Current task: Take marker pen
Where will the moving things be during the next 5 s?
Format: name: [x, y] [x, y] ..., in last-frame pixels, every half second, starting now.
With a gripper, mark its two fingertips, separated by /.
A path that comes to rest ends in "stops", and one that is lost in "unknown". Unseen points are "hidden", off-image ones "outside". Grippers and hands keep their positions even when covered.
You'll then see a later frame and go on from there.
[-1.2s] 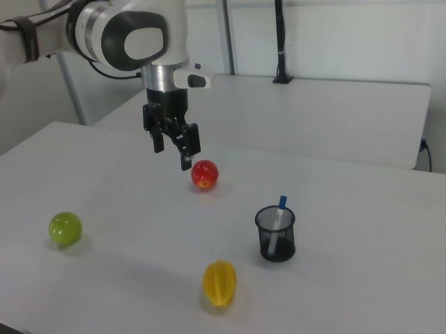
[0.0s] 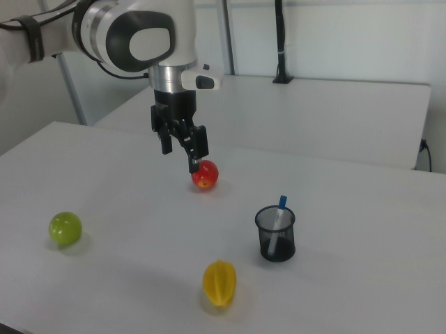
blue and white marker pen: [277, 225] [277, 225] [277, 225] [277, 225] [277, 225] [277, 225] [277, 225] [276, 225] [275, 224] [270, 217] [263, 205]
gripper: [192, 172]/[166, 155] [222, 170]/[196, 152] [247, 175]/[219, 156] [279, 182]/[252, 161] [287, 187]/[260, 167] [289, 198]/[262, 180] [288, 207]/[268, 197] [287, 200]/[276, 194] [285, 199]/[278, 196] [290, 191]/[285, 189] [295, 173]/[290, 171]

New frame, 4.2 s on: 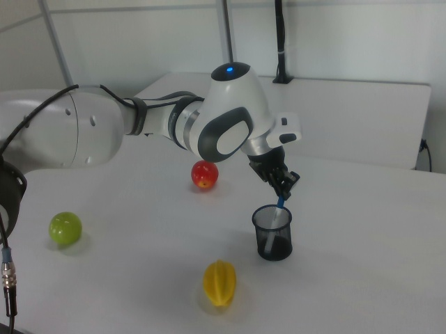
blue and white marker pen: [275, 224] [268, 212] [260, 200] [232, 196] [176, 202] [149, 221] [122, 240] [125, 249] [131, 258] [133, 263] [130, 262]
gripper: [285, 198]/[280, 195] [294, 185]/[289, 183] [290, 166]/[285, 163] [251, 170]/[246, 167] [191, 177]/[186, 174] [153, 193]/[147, 191] [137, 219]/[131, 218] [134, 233]/[129, 231] [141, 235]/[130, 232] [150, 233]/[130, 226] [166, 206]/[139, 196]

